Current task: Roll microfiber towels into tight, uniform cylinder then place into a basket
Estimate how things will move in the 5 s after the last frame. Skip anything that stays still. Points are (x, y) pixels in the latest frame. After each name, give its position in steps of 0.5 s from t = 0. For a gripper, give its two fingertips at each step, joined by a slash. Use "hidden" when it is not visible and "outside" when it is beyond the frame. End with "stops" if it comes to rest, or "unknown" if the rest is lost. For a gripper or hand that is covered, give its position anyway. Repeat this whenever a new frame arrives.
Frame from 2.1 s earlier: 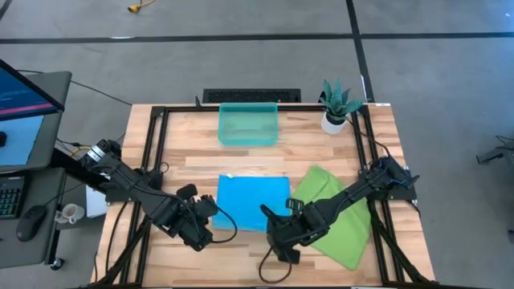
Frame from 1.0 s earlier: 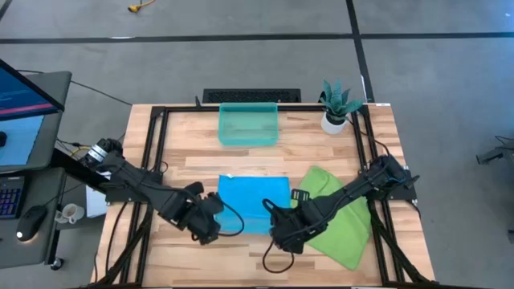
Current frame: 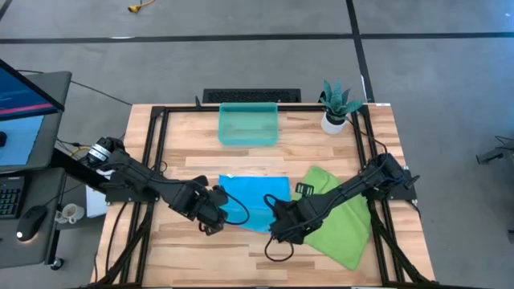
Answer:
robot's left gripper: (212, 207)/(212, 207) (203, 216)/(203, 216) (192, 232)/(192, 232) (205, 214)/(205, 214) (218, 222)/(220, 228) (243, 235)/(245, 245) (246, 241)/(248, 250) (248, 242)/(250, 251) (251, 243)/(253, 252) (250, 246)/(251, 248) (233, 244)/(233, 244)
robot's right gripper: (296, 212)/(296, 212) (292, 217)/(292, 217) (297, 230)/(297, 230) (295, 226)/(295, 225) (294, 225)/(294, 225) (293, 224)/(293, 224) (293, 222)/(293, 222) (292, 220)/(292, 220) (293, 220)/(293, 220) (294, 221)/(294, 221) (295, 231)/(295, 231)

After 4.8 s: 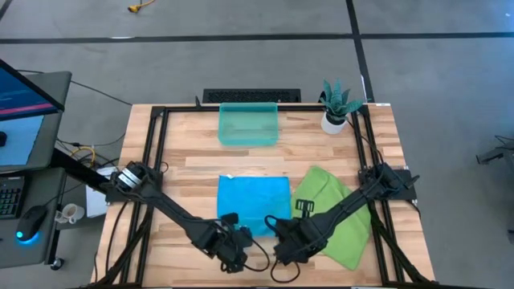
robot's left gripper: (244, 243)/(244, 243) (218, 244)/(218, 244) (210, 249)/(210, 249) (213, 224)/(213, 224) (216, 204)/(216, 204) (218, 202)/(218, 202) (217, 204)/(217, 204) (217, 202)/(217, 204) (211, 202)/(211, 207) (223, 208)/(223, 212) (210, 206)/(211, 211)
robot's right gripper: (297, 227)/(297, 227) (290, 241)/(290, 240) (290, 255)/(290, 255) (289, 231)/(289, 231) (288, 208)/(288, 207) (287, 203)/(287, 203) (283, 203)/(283, 203) (284, 196)/(284, 196) (282, 187)/(282, 186) (283, 188)/(283, 186) (284, 190)/(284, 181)

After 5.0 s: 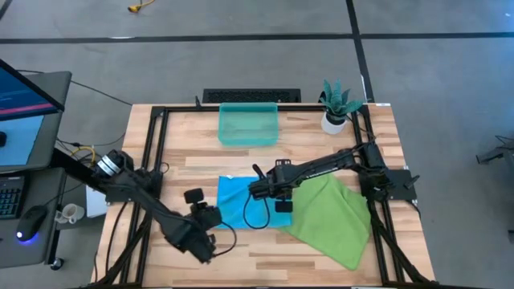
robot's left gripper: (210, 206)/(211, 211) (216, 204)/(217, 209) (218, 192)/(220, 196) (226, 194)/(229, 201) (228, 197)/(230, 206) (226, 193)/(228, 201) (224, 193)/(226, 199) (226, 192)/(226, 192) (223, 183)/(223, 183) (223, 180)/(224, 183) (226, 169)/(228, 176)
robot's right gripper: (284, 190)/(284, 181) (287, 200)/(287, 190) (281, 195)/(282, 184) stops

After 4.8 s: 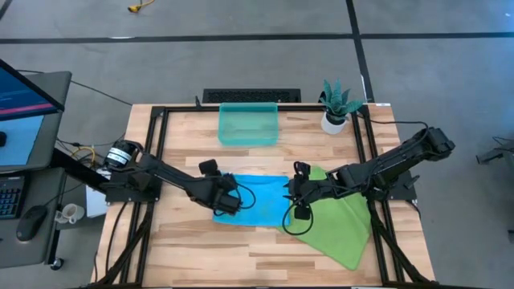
blue microfiber towel: (253, 200) (253, 200) (253, 200) (247, 195) (233, 183) (230, 181) (232, 183) (235, 195) (230, 193) stops
robot's left gripper: (220, 174)/(222, 181) (236, 181)/(239, 188) (250, 195)/(252, 201) (237, 192)/(240, 198) (222, 174)/(224, 180) (255, 189)/(257, 195) (254, 198)/(256, 205) (242, 227)/(240, 234) (226, 197)/(227, 204) (215, 169)/(218, 175) (222, 163)/(224, 170)

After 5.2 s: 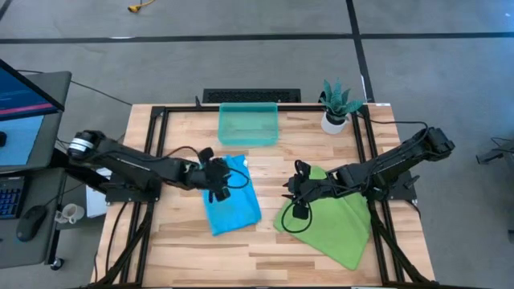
robot's left gripper: (229, 168)/(232, 174) (228, 166)/(233, 171) (231, 165)/(236, 169) (233, 160)/(237, 164) (230, 158)/(235, 163) (227, 163)/(232, 167) (234, 165)/(238, 169) (238, 166)/(242, 171) (240, 172)/(243, 178) (232, 218)/(232, 227) (229, 232)/(229, 240)
robot's right gripper: (282, 196)/(283, 186) (281, 196)/(282, 186) (281, 196)/(282, 186) (281, 196)/(282, 186) (281, 196)/(282, 186) (281, 196)/(282, 186) (281, 196)/(282, 186) (282, 196)/(283, 186) (280, 196)/(281, 186) (274, 209)/(273, 198) (264, 222)/(262, 212)

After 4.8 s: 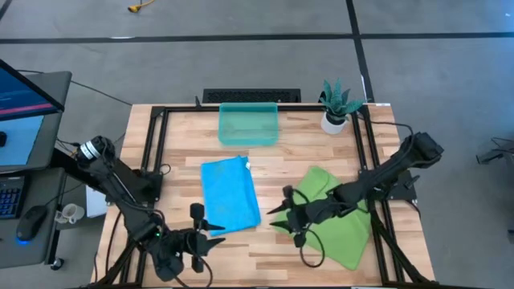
blue microfiber towel: (230, 195) (230, 195) (230, 195) (230, 195) (230, 195) (229, 196) (228, 198) (228, 200) (228, 204) (229, 207) (229, 209)
robot's left gripper: (227, 228)/(227, 237) (225, 236)/(225, 244) (216, 233)/(216, 241) (213, 228)/(215, 240) (212, 226)/(213, 237) (212, 225)/(214, 234) (214, 232)/(214, 232) (213, 238)/(213, 238) (206, 243)/(206, 243) (200, 225)/(200, 225) (202, 205)/(202, 205)
robot's right gripper: (269, 223)/(267, 212) (254, 226)/(252, 216) (253, 231)/(249, 222) (255, 228)/(252, 219) (256, 227)/(253, 218) (256, 226)/(253, 219) (254, 221)/(254, 220) (255, 230)/(255, 230) (255, 239)/(255, 238) (248, 218)/(248, 217) (247, 196)/(247, 196)

